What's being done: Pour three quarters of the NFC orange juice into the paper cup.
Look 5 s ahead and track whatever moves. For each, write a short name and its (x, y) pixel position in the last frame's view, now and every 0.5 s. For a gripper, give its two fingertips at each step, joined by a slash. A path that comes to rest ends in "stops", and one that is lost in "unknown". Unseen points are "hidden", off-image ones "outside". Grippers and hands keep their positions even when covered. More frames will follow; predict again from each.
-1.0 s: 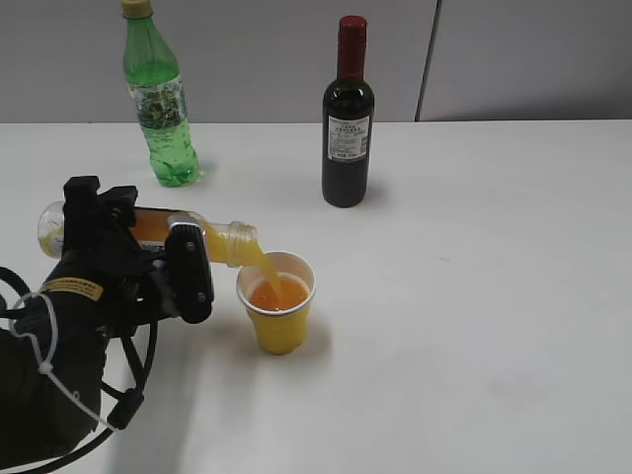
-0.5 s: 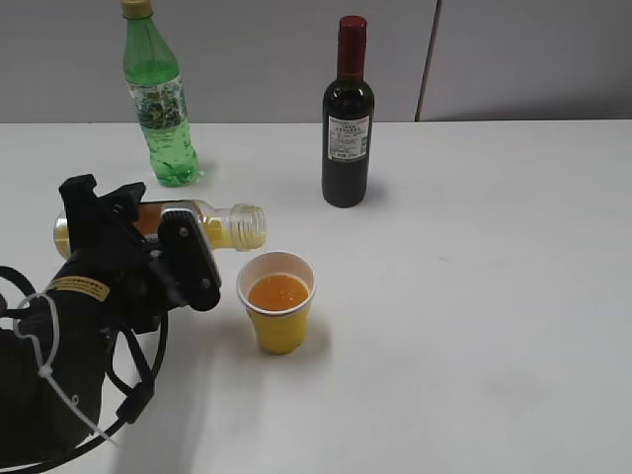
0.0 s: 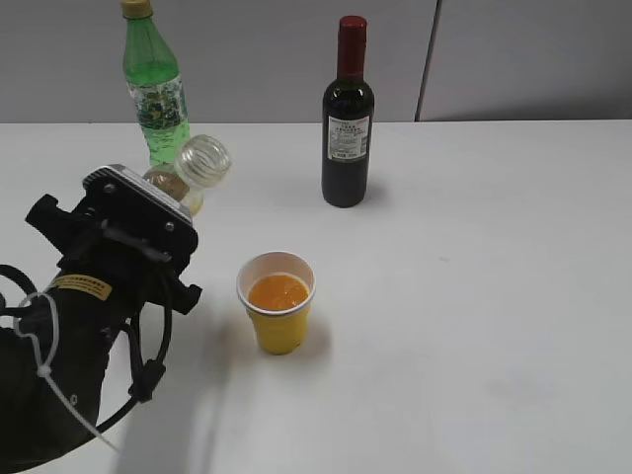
clear NFC orange juice bottle: (148, 217) (82, 165) (27, 148) (35, 161) (43, 175) stops
robot's left gripper: (119, 199)/(164, 224) (61, 165)/(112, 170) (15, 149)/(61, 149) (15, 161)/(57, 160) (41, 180)/(80, 181) (34, 180)/(88, 182) (1, 180)/(64, 179) outside/(24, 169) outside/(4, 172) outside outside

